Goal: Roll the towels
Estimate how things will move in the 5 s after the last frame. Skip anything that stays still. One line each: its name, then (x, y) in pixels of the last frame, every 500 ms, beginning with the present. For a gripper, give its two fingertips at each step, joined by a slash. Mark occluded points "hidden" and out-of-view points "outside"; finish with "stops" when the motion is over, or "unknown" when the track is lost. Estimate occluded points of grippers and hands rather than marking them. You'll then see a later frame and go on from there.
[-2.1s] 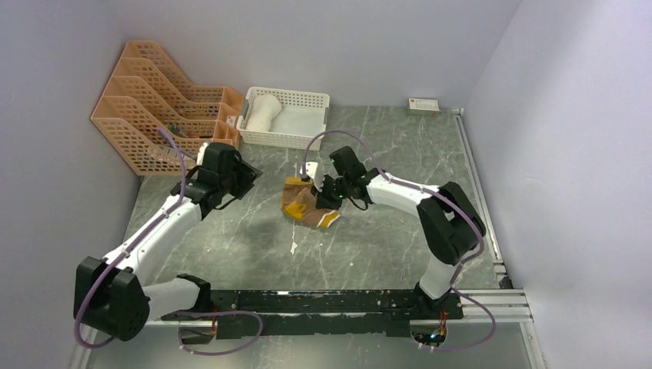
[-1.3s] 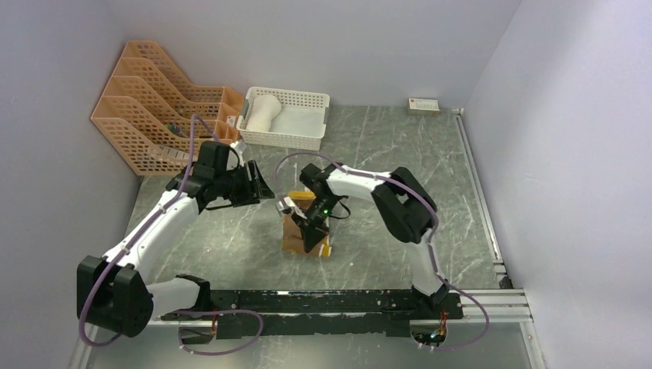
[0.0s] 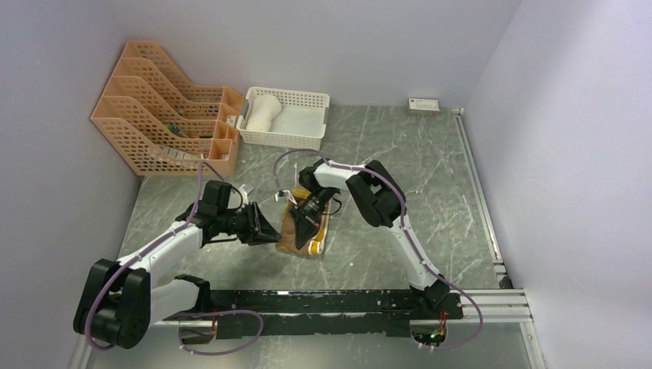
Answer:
robot's left gripper: (276, 239)/(280, 235) (287, 240)/(289, 239) (288, 245)/(288, 245) (290, 244)/(290, 244) (290, 244)/(290, 244) (291, 244)/(291, 244) (293, 243)/(293, 243) (293, 243)/(293, 243) (287, 237)/(287, 237) (266, 203)/(269, 200) (261, 207)/(266, 204)
robot's right gripper: (298, 248)/(298, 247) (297, 247)/(297, 247) (301, 247)/(301, 237) (319, 196)/(337, 170) (309, 255)/(317, 226) (307, 259)/(311, 233) (305, 267)/(308, 245) (300, 253)/(305, 238) (300, 239)/(300, 238) (290, 239)/(291, 238) (301, 230)/(302, 230)

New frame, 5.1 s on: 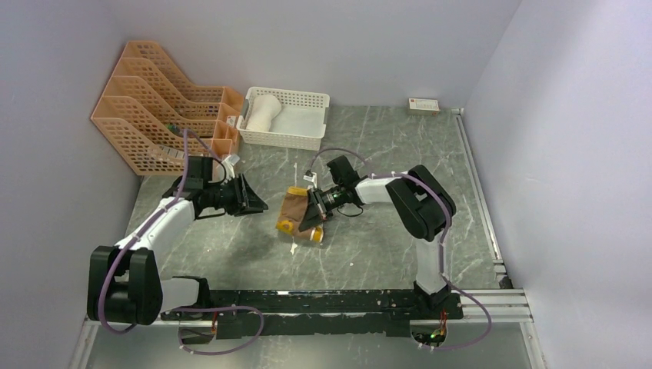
brown and yellow towel: (300, 215) (300, 213) (301, 212) (304, 211) (306, 209) (307, 208) (307, 208) (307, 207) (307, 202) (306, 211) (300, 218)
robot's left gripper: (261, 209)/(267, 206) (272, 228)/(279, 225) (280, 224)/(287, 221) (283, 223)/(290, 220) (286, 222)/(293, 218) (288, 221)/(294, 217) (289, 221)/(294, 217) (289, 221)/(294, 217) (288, 220)/(294, 216) (254, 188)/(261, 184) (261, 214)/(269, 211)
robot's right gripper: (300, 229)/(301, 229) (301, 221)/(302, 221) (301, 221)/(302, 222) (300, 218)/(304, 220) (303, 211)/(323, 189) (303, 234)/(311, 212) (301, 234)/(306, 217) (300, 232)/(305, 214) (300, 219)/(302, 213) (300, 222)/(301, 220) (295, 227)/(296, 227)

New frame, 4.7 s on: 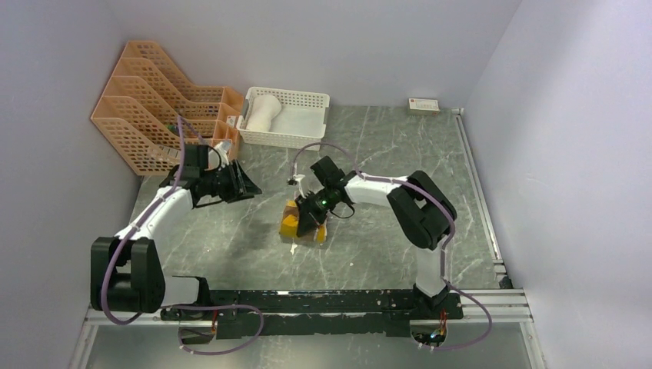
brown and yellow towel: (304, 221) (297, 215) (300, 214) (302, 212) (304, 211) (304, 211) (306, 209) (310, 205) stops
robot's left gripper: (254, 195)/(261, 191) (268, 218)/(276, 215) (278, 222)/(285, 218) (290, 210)/(294, 207) (296, 185)/(298, 183) (298, 208)/(298, 208) stops
robot's right gripper: (299, 233)/(300, 232) (291, 220)/(292, 221) (297, 215)/(298, 215) (298, 215)/(299, 216) (299, 215)/(300, 216) (300, 216)/(300, 216) (298, 210)/(311, 210) (327, 175)/(354, 163) (316, 236)/(324, 208) (319, 235)/(317, 219) (312, 220)/(312, 211)

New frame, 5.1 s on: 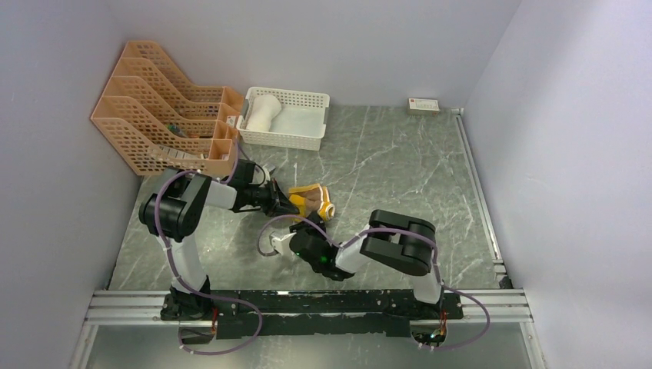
brown and yellow towel: (311, 203) (303, 200) (295, 206) (288, 211) (287, 210) (289, 205) (290, 204) (292, 205) (295, 202) (292, 194) (286, 162)
robot's left gripper: (297, 211)/(297, 211) (292, 207)/(292, 207) (264, 176)/(268, 172) (257, 210)/(263, 206) (262, 223)/(273, 213) (278, 209)/(289, 199) (280, 212)/(296, 195) (279, 211)/(292, 192) (288, 200)/(296, 191) (292, 187)/(295, 186) (290, 116)/(294, 115)
robot's right gripper: (313, 218)/(313, 212) (305, 207)/(306, 205) (294, 232)/(295, 230) (291, 222)/(291, 221) (296, 204)/(296, 205) (296, 205)/(297, 205) (297, 206)/(298, 206) (298, 205)/(299, 205) (299, 204)/(300, 204) (298, 199)/(311, 196) (322, 168)/(339, 158)

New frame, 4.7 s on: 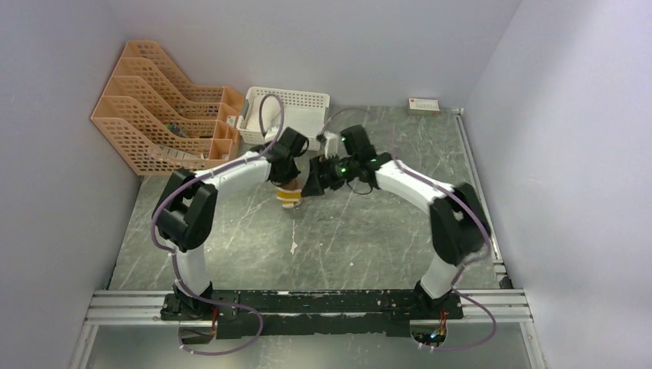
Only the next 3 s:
brown and yellow towel: (289, 190) (283, 143) (280, 113) (285, 115) stops
robot's left gripper: (287, 175)/(290, 174) (281, 91)/(284, 90) (289, 108)/(291, 108) (287, 115)/(293, 116) (275, 100)/(294, 102) (218, 56)/(252, 64) (230, 168)/(256, 172)
robot's right gripper: (302, 194)/(316, 188) (326, 182)/(343, 173) (336, 196)/(355, 187) (341, 205)/(360, 195) (345, 211)/(364, 200) (341, 184)/(367, 175) (371, 157)/(402, 159)

